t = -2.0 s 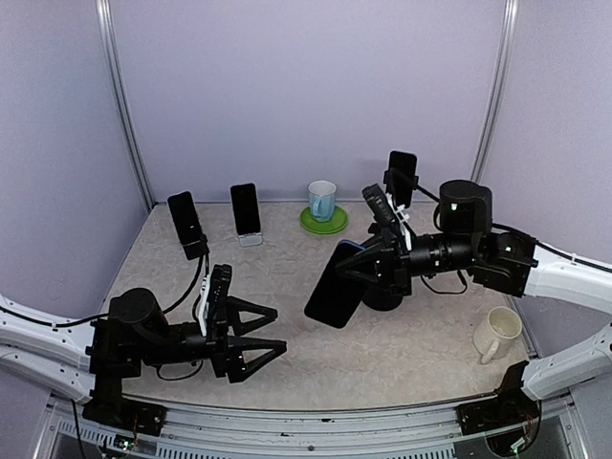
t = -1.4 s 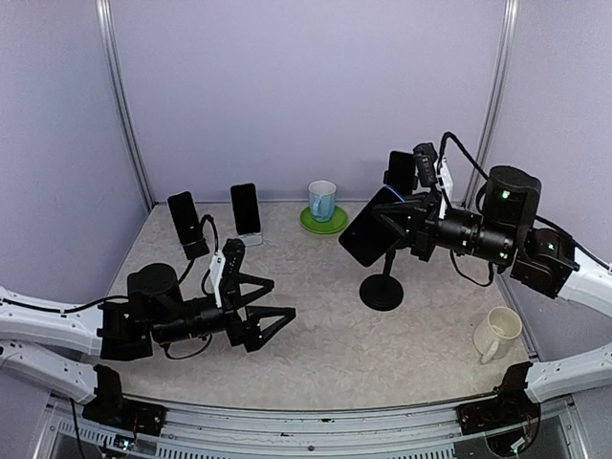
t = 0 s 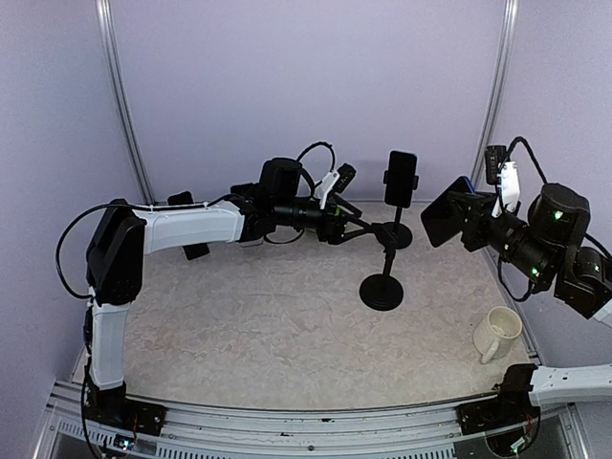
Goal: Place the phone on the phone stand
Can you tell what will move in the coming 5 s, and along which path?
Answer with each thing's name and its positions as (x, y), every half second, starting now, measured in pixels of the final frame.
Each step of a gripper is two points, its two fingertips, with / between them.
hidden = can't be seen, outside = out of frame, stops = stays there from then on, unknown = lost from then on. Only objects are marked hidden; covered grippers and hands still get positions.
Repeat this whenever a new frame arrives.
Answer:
black phone with blue edge: (448, 211) (448, 219) (448, 220) (448, 220) (446, 221) (433, 225) (405, 245) (383, 280) (370, 307) (367, 300) (366, 304)
black round-base phone stand: (383, 270) (383, 270) (383, 270) (385, 271) (385, 273) (386, 277) (385, 303) (384, 319) (385, 328) (385, 337) (378, 346)
robot's left gripper: (360, 216)/(369, 230) (364, 223)/(371, 233) (370, 223)/(375, 231) (374, 226)/(377, 231) (376, 228)/(377, 229) (377, 235)/(378, 236) (375, 258)/(377, 260) (374, 273)/(376, 275) (377, 283)/(379, 285) (378, 289)/(379, 291) (374, 291)/(375, 293)
robot's right gripper: (452, 194)/(455, 194) (451, 202)/(454, 201) (453, 202)/(456, 202) (453, 203)/(456, 202) (452, 204)/(455, 203) (435, 207)/(438, 206) (405, 225)/(406, 222) (393, 269)/(392, 264) (371, 297)/(369, 293) (369, 290)/(368, 286) (367, 294)/(365, 290)

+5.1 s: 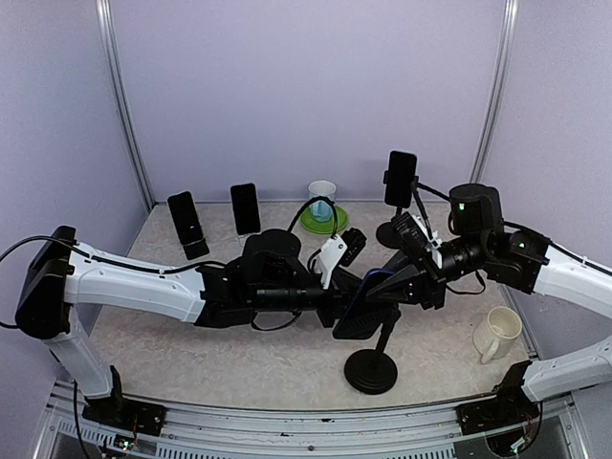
black round-base phone stand: (377, 347) (378, 350) (374, 349) (373, 346) (371, 342) (369, 337) (368, 335) (368, 333) (368, 326) (367, 320) (368, 316)
robot's left gripper: (373, 291)/(375, 293) (374, 293)/(376, 295) (367, 293)/(369, 295) (367, 292)/(368, 294) (364, 291)/(365, 293) (358, 290)/(360, 292) (358, 290)/(359, 292) (357, 289)/(358, 291) (353, 286)/(355, 288) (350, 281)/(352, 283) (349, 279)/(351, 281)
robot's right gripper: (367, 294)/(365, 290) (362, 289)/(360, 285) (367, 287)/(366, 284) (362, 291)/(361, 288) (361, 291)/(360, 288) (360, 290)/(359, 287) (357, 294)/(356, 292) (356, 294)/(355, 292) (358, 290)/(359, 288) (362, 284)/(363, 281) (366, 279)/(367, 277)

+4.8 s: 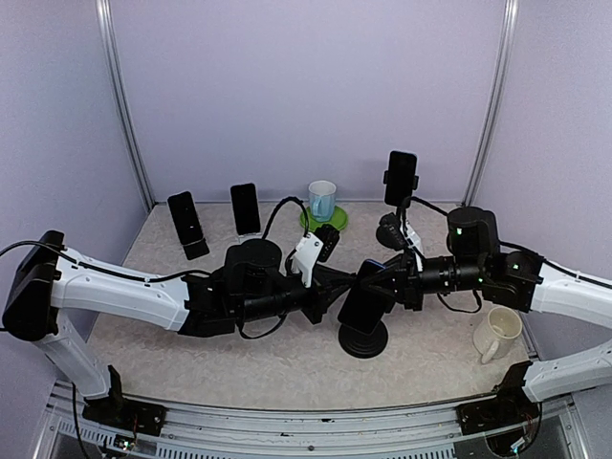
black phone with blue edge: (365, 297) (367, 293) (375, 282) (381, 275) stops
black round-base phone stand: (367, 317) (368, 313) (374, 306) (379, 301) stops
robot's left gripper: (350, 279)/(352, 281) (349, 278)/(351, 280) (351, 281)/(353, 282) (363, 277)/(364, 277) (363, 276)/(363, 276) (360, 280)/(360, 280) (358, 282)/(359, 283) (339, 280)/(352, 292) (308, 273)/(337, 295) (278, 264)/(310, 285) (253, 264)/(285, 282)
robot's right gripper: (365, 281)/(366, 279) (368, 275)/(369, 273) (368, 271)/(370, 269) (377, 260)/(379, 259) (374, 261)/(376, 259) (374, 261)/(376, 259) (371, 269)/(383, 258) (374, 265)/(395, 247) (387, 275)/(410, 256) (395, 285)/(415, 270) (395, 286)/(410, 275)

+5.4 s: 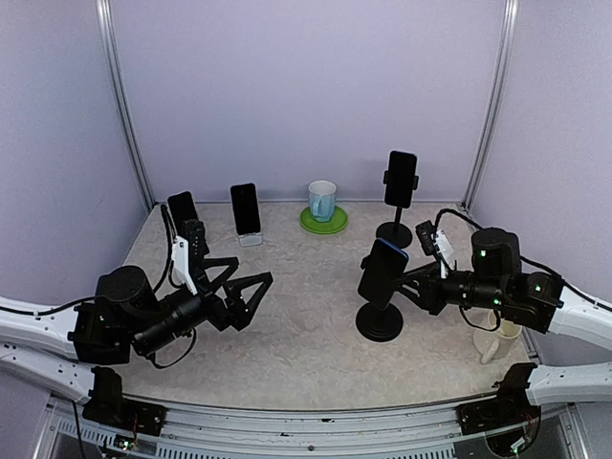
black phone with blue edge: (382, 273) (382, 272) (395, 255) (414, 229) (435, 208) (447, 202) (456, 204) (459, 206) (460, 208) stops
black round-base phone stand: (380, 300) (382, 299) (394, 282) (413, 256) (432, 236) (442, 231) (452, 231) (456, 233) stops
robot's left gripper: (238, 261)/(270, 277) (230, 259)/(263, 273) (215, 253)/(244, 265) (207, 257)/(236, 269) (198, 264)/(223, 276) (194, 269)/(219, 281) (192, 269)/(216, 281) (190, 270)/(214, 282) (187, 269)/(210, 280) stops
robot's right gripper: (396, 282)/(401, 278) (396, 280)/(401, 277) (405, 263)/(410, 259) (420, 233)/(425, 230) (448, 208)/(451, 206) (459, 207)/(462, 205) (467, 207)/(471, 206) (470, 208)/(474, 207) (469, 211)/(473, 210) (471, 201)/(482, 197) (477, 188)/(501, 185)

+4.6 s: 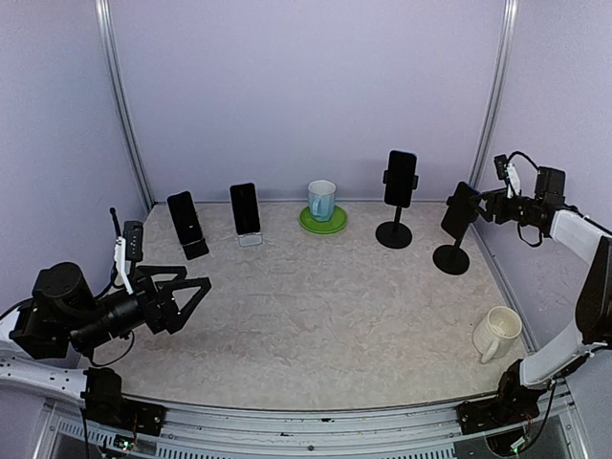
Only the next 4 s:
robot's left gripper: (186, 270)/(208, 281) (185, 270)/(210, 280) (181, 267)/(210, 277) (192, 272)/(225, 283) (197, 284)/(230, 296) (167, 270)/(198, 270) (194, 298)/(225, 308) (203, 318)/(232, 333) (214, 329)/(243, 347)
robot's right gripper: (471, 200)/(484, 196) (481, 182)/(506, 180) (454, 182)/(479, 174) (405, 249)/(427, 230) (381, 301)/(402, 275) (393, 291)/(420, 270) (388, 307)/(415, 286) (391, 326)/(414, 301) (387, 334)/(408, 308)

